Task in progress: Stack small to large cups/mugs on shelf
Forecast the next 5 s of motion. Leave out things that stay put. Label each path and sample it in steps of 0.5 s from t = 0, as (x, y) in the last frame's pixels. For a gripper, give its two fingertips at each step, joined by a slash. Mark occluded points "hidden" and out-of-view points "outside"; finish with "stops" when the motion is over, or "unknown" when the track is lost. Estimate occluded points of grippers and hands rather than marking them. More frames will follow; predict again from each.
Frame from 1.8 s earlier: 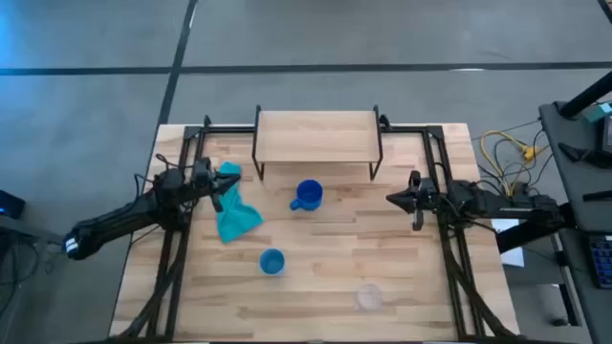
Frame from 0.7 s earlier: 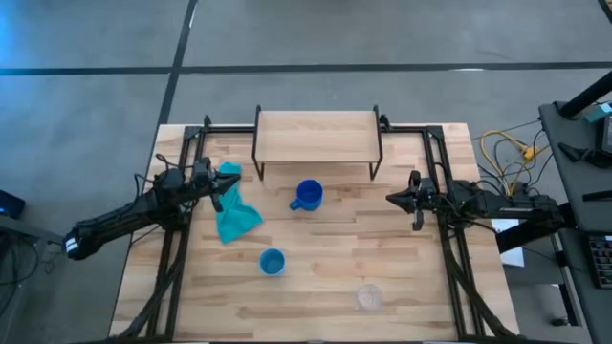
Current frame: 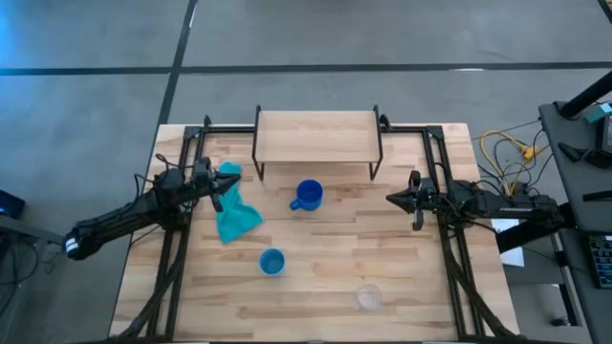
robot's left gripper: (242, 178)/(242, 178) (242, 178)/(242, 178) (242, 178)/(242, 178) (242, 178)/(242, 178) (242, 178)/(242, 178) (238, 169)/(238, 169) (232, 166)/(232, 166) (227, 173)/(227, 173) (231, 186)/(231, 186) (242, 189)/(242, 189) (255, 200)/(255, 200)
robot's right gripper: (386, 197)/(386, 197) (386, 197)/(386, 197) (386, 197)/(386, 197) (386, 197)/(386, 197) (386, 197)/(386, 197) (386, 197)/(386, 197) (387, 192)/(387, 192) (403, 177)/(403, 177) (395, 178)/(395, 178) (388, 182)/(388, 182) (386, 184)/(386, 184)

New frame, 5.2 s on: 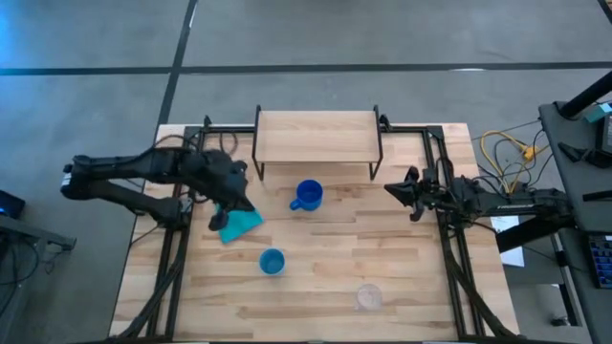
light blue cup: (272, 262) (272, 262) (272, 262) (272, 262) (272, 262) (272, 262) (272, 262) (270, 261) (269, 256) (273, 222) (280, 154)
robot's left gripper: (254, 211)/(254, 211) (262, 225)/(262, 225) (266, 243)/(266, 243) (273, 246)/(273, 250) (275, 246)/(275, 252) (276, 242)/(276, 248) (276, 243)/(275, 249) (272, 244)/(271, 249) (271, 246)/(271, 246) (276, 208)/(276, 208) (270, 132)/(270, 132)

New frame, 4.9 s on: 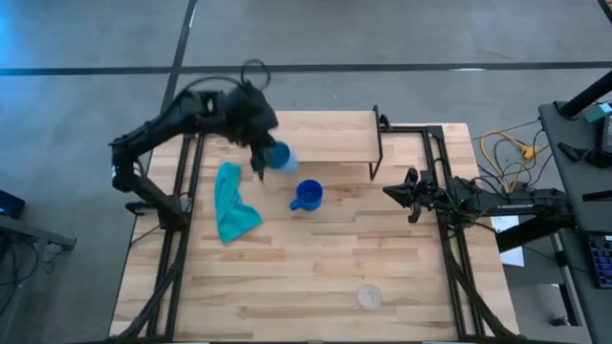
light blue cup: (280, 157) (277, 145) (274, 134) stops
robot's left gripper: (275, 143)/(275, 143) (262, 117)/(262, 117) (269, 115)/(269, 115) (262, 117)/(262, 117) (266, 120)/(266, 120) (266, 116)/(267, 116) (268, 108)/(271, 112) (273, 117)/(275, 121) (287, 159)/(287, 165) (287, 188)/(287, 193) (292, 194)/(292, 199)

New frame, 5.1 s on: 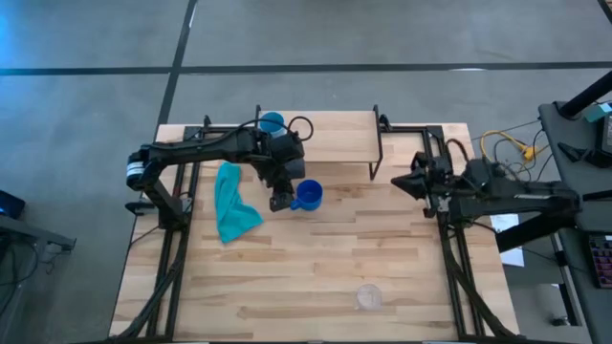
robot's left gripper: (292, 193)/(293, 199) (294, 193)/(294, 198) (301, 194)/(301, 199) (295, 201)/(296, 206) (294, 210)/(295, 215) (288, 213)/(289, 218) (292, 203)/(294, 207) (295, 198)/(297, 203) (294, 201)/(297, 205) (294, 202)/(296, 205) (302, 199)/(303, 201)
robot's right gripper: (391, 180)/(391, 180) (383, 185)/(383, 185) (366, 197)/(366, 197) (353, 210)/(352, 206) (351, 216)/(351, 210) (352, 215)/(352, 210) (358, 216)/(358, 211) stops

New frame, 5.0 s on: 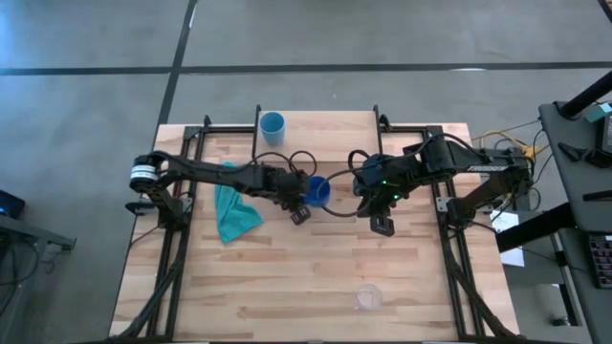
dark blue mug: (316, 191) (330, 163) (322, 150) (313, 137) (309, 130) (307, 127) (307, 129) (306, 131) (306, 133) (310, 133) (314, 133)
robot's left gripper: (302, 199)/(303, 201) (319, 178)/(320, 179) (312, 156)/(314, 157) (308, 155)/(310, 156) (302, 146)/(305, 147) (300, 143)/(303, 144) (302, 146)/(304, 147) (298, 148)/(301, 148) (298, 147)/(300, 147) (298, 145)/(301, 146) (304, 145)/(306, 146)
robot's right gripper: (358, 216)/(358, 211) (358, 215)/(358, 211) (380, 208)/(379, 203) (378, 206)/(377, 202) (374, 206)/(372, 201) (370, 206)/(368, 201) stops

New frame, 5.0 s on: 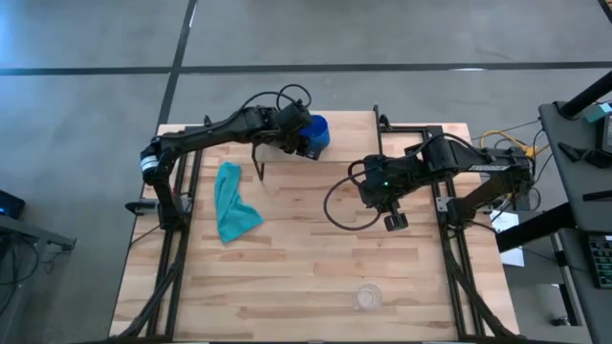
robot's left gripper: (304, 145)/(307, 146) (303, 147)/(306, 148) (304, 147)/(306, 148) (300, 145)/(306, 147) (304, 139)/(310, 141) (316, 138)/(321, 140) (330, 141)/(332, 149) (309, 132)/(309, 141) (292, 125)/(292, 135) stops
robot's right gripper: (366, 206)/(365, 200) (366, 206)/(364, 201) (366, 206)/(364, 200) (364, 200)/(363, 193) (364, 200)/(363, 193) (370, 202)/(369, 195) (377, 230)/(375, 224) (372, 256)/(373, 251) (382, 281)/(385, 277) (371, 292)/(374, 287) (369, 289)/(372, 285)

